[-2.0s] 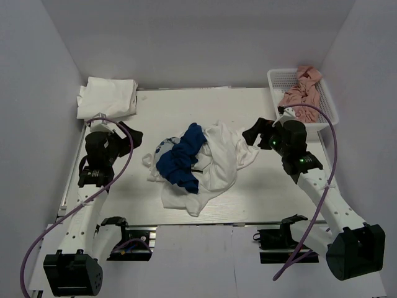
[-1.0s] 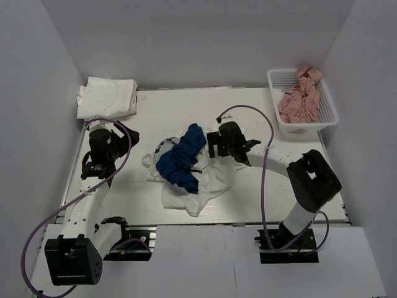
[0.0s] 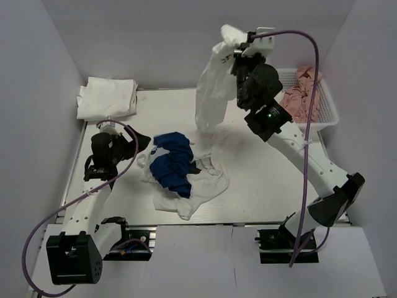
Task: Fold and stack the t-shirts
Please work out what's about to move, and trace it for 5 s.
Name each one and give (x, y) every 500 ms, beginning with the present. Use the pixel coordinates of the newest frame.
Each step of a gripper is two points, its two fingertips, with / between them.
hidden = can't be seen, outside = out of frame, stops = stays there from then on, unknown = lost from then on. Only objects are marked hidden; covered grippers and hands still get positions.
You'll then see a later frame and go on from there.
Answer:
white t-shirt with lettering: (217, 79) (316, 59) (307, 91) (299, 94) stops
blue t-shirt: (172, 163) (172, 163) (172, 163) (172, 163) (172, 163) (176, 159) (239, 92) (291, 81) (309, 101) stops
robot's left gripper: (135, 146)/(149, 138) (144, 147)/(157, 141) (143, 145)/(157, 140) (138, 143)/(152, 137) (132, 145)/(147, 137) (127, 148)/(142, 138) (127, 151)/(142, 140) (128, 156)/(143, 145) (137, 160)/(149, 150) (149, 156)/(149, 156) (150, 152)/(150, 152)
robot's right gripper: (243, 45)/(244, 45) (311, 25)/(312, 25) (302, 57)/(313, 58) (252, 84)/(271, 83) (183, 156)/(197, 147) (184, 147)/(184, 147) (240, 65)/(241, 65) (315, 45)/(316, 45) (287, 86)/(308, 91) (229, 113)/(248, 113) (211, 137)/(225, 127)

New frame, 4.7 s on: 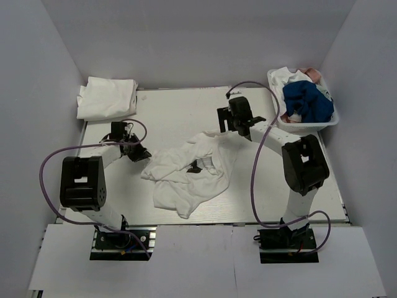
white t-shirt with robot print: (192, 172) (190, 171) (189, 151) (189, 100) (203, 123) (192, 154) (195, 170) stops
robot's left gripper: (150, 155)/(150, 155) (149, 150)/(149, 150) (146, 141)/(146, 141) (111, 91)/(111, 91) (80, 95)/(80, 95) (133, 136)/(136, 133) (138, 147)/(146, 141) (141, 175)/(153, 166) (136, 180)/(145, 173) (142, 171)/(142, 171) (141, 161)/(141, 161)
robot's right gripper: (222, 125)/(240, 121) (210, 136)/(222, 127) (228, 116)/(228, 116) (277, 68)/(277, 68) (324, 66)/(324, 66) (262, 124)/(263, 124) (249, 125)/(268, 127) (247, 138)/(265, 141) (249, 141)/(267, 145) (250, 142)/(268, 147) (250, 143)/(269, 148)

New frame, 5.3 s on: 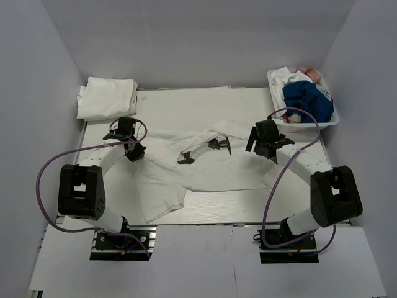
white t-shirt with robot print: (196, 166) (194, 152) (194, 151) (195, 152) (195, 151) (194, 136) (190, 127) (128, 145) (117, 158) (127, 156) (126, 156)
robot's left gripper: (142, 156)/(142, 156) (149, 127)/(153, 124) (128, 171)/(142, 157) (132, 180)/(137, 176) (141, 161)/(141, 161) (127, 127)/(127, 127) (95, 72)/(95, 72) (62, 64)/(62, 64) (131, 74)/(131, 74) (134, 77)/(134, 77) (115, 81)/(115, 81)
robot's right gripper: (251, 147)/(270, 153) (252, 160)/(270, 165) (240, 175)/(259, 176) (252, 181)/(257, 182) (262, 171)/(262, 171) (274, 145)/(274, 145) (309, 96)/(309, 96) (347, 79)/(347, 79) (259, 115)/(259, 115) (192, 156)/(206, 148) (147, 161)/(158, 149)

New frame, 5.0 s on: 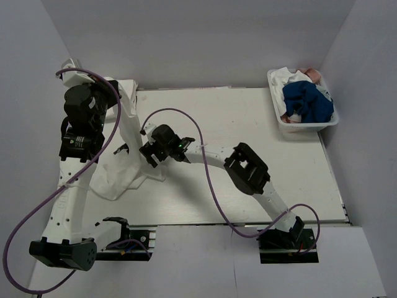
white t-shirt with robot print: (126, 156) (156, 149) (181, 151) (195, 158) (195, 158) (194, 157) (208, 138) (209, 111) (197, 139) (203, 110) (197, 75)
robot's left gripper: (115, 81)/(115, 81) (106, 85)/(106, 85) (118, 110)/(118, 110) (124, 135)/(124, 135) (124, 135)/(124, 135) (124, 135)/(124, 135) (115, 99)/(115, 99) (70, 58)/(70, 58) (100, 47)/(100, 47) (136, 40)/(136, 40) (107, 47)/(107, 47)
robot's right gripper: (148, 161)/(159, 148) (170, 159)/(170, 159) (241, 155)/(241, 155) (222, 153)/(241, 149) (219, 165)/(227, 161) (225, 146)/(225, 146) (265, 103)/(265, 103) (350, 57)/(350, 57) (295, 54)/(295, 54) (263, 35)/(263, 35) (292, 41)/(292, 41)

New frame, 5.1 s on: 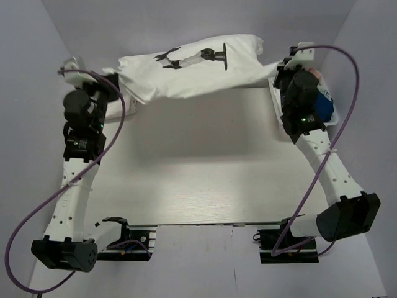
white t-shirt with robot print: (195, 68) (203, 132) (206, 152) (206, 145) (207, 139) (207, 138) (207, 138) (207, 138) (207, 138) (206, 138) (204, 140)
robot's left gripper: (117, 74)/(117, 74) (147, 174)/(147, 174) (153, 180)/(153, 180) (152, 147)/(152, 147) (153, 129)/(153, 129) (145, 133)/(159, 123) (155, 146)/(169, 137) (168, 149)/(181, 143) (179, 135)/(179, 135) (174, 122)/(189, 120) (156, 155)/(173, 149)
robot's right gripper: (283, 65)/(283, 65) (269, 151)/(269, 151) (273, 169)/(273, 169) (282, 156)/(282, 156) (284, 153)/(284, 153) (275, 137)/(292, 146) (253, 148)/(270, 155) (253, 152)/(270, 159) stops

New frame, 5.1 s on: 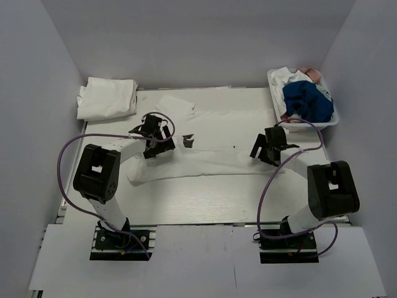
white t-shirt with robot print: (204, 141) (196, 156) (192, 163) (192, 163) (192, 163) (192, 163) (192, 163) (193, 170) (194, 174) stops
robot's left gripper: (155, 156)/(171, 150) (140, 178)/(157, 169) (143, 118)/(159, 109) (141, 113)/(156, 106) (147, 114)/(149, 113) (149, 119)/(149, 119) (146, 120)/(146, 120) (141, 149)/(141, 149) (132, 163)/(132, 163) (143, 188)/(152, 181) (143, 186)/(158, 175)
robot's right gripper: (254, 156)/(271, 162) (251, 168)/(268, 174) (250, 125)/(267, 132) (248, 116)/(265, 120) (248, 117)/(265, 122) (248, 121)/(261, 125) (258, 124)/(258, 124) (262, 130)/(262, 130) (266, 131)/(266, 131) (266, 138)/(268, 139) (264, 139)/(280, 146)

